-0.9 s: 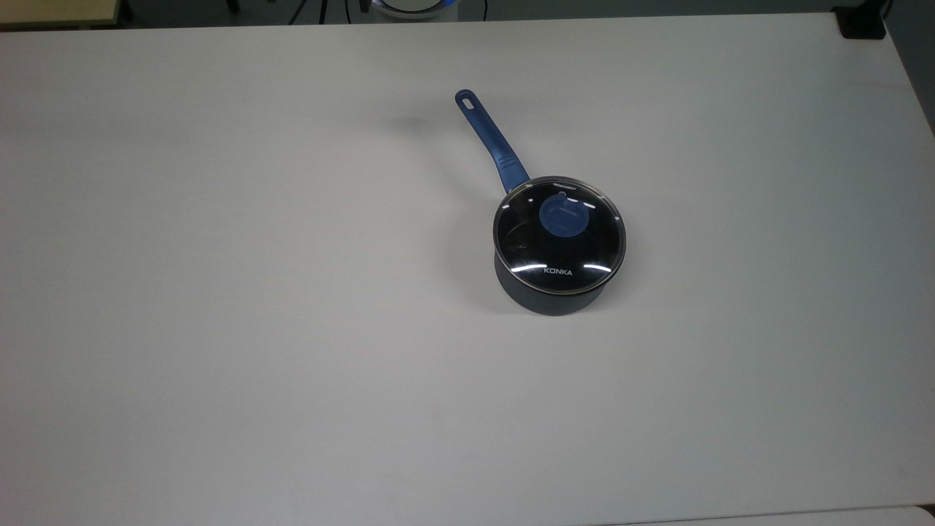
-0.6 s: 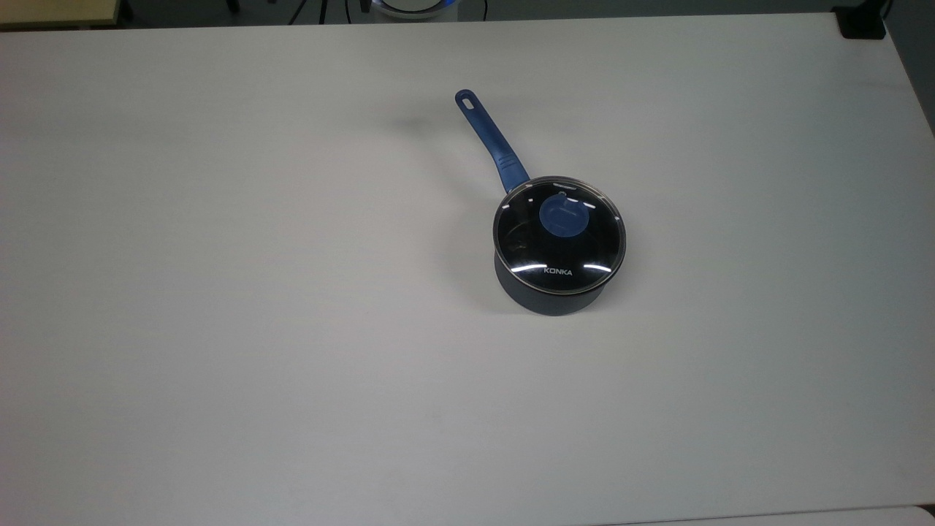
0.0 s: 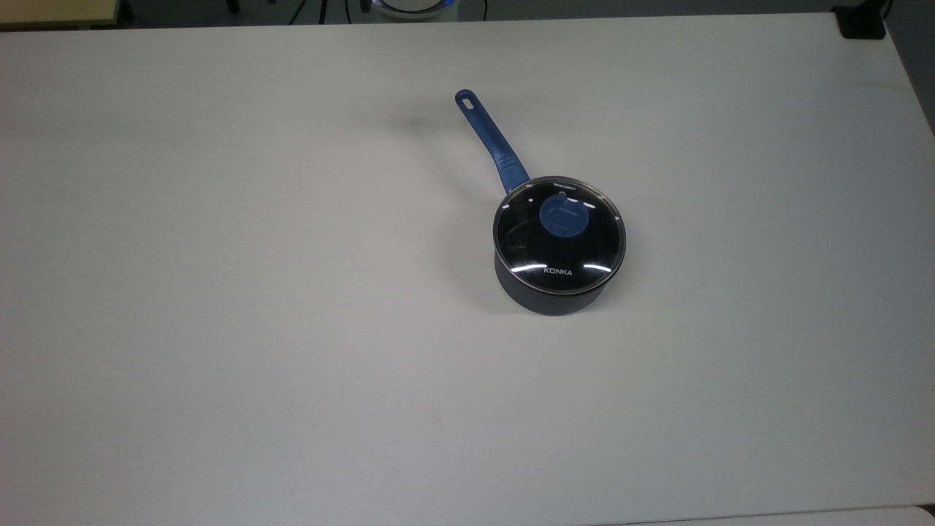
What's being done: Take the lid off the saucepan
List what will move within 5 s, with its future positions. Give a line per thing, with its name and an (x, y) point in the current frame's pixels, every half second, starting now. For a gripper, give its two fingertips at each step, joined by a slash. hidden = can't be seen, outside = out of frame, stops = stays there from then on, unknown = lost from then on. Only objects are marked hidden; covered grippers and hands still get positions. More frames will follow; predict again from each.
glass lid with blue knob: (560, 234) (560, 234) (560, 234) (560, 234) (560, 234) (560, 234) (560, 234) (560, 234) (561, 235) (520, 194) (397, 157)
gripper: outside/(361, 6) (272, 6)/(357, 8) (340, 61)/(423, 61) (475, 139)/(551, 146) (520, 190)/(589, 207) (525, 200)/(593, 219) (530, 206)/(598, 227) (530, 218)/(596, 238) (548, 222)/(595, 235) (517, 183)/(567, 195) (360, 127)/(411, 128)

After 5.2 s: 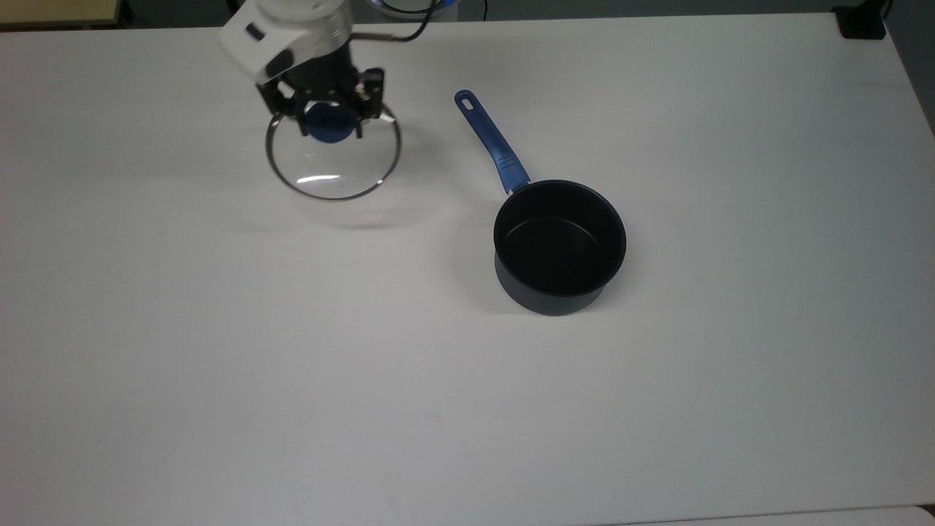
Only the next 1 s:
glass lid with blue knob: (333, 143) (315, 165) (324, 175)
gripper: (311, 137)/(359, 138) (300, 162)/(343, 162) (293, 169)/(346, 170)

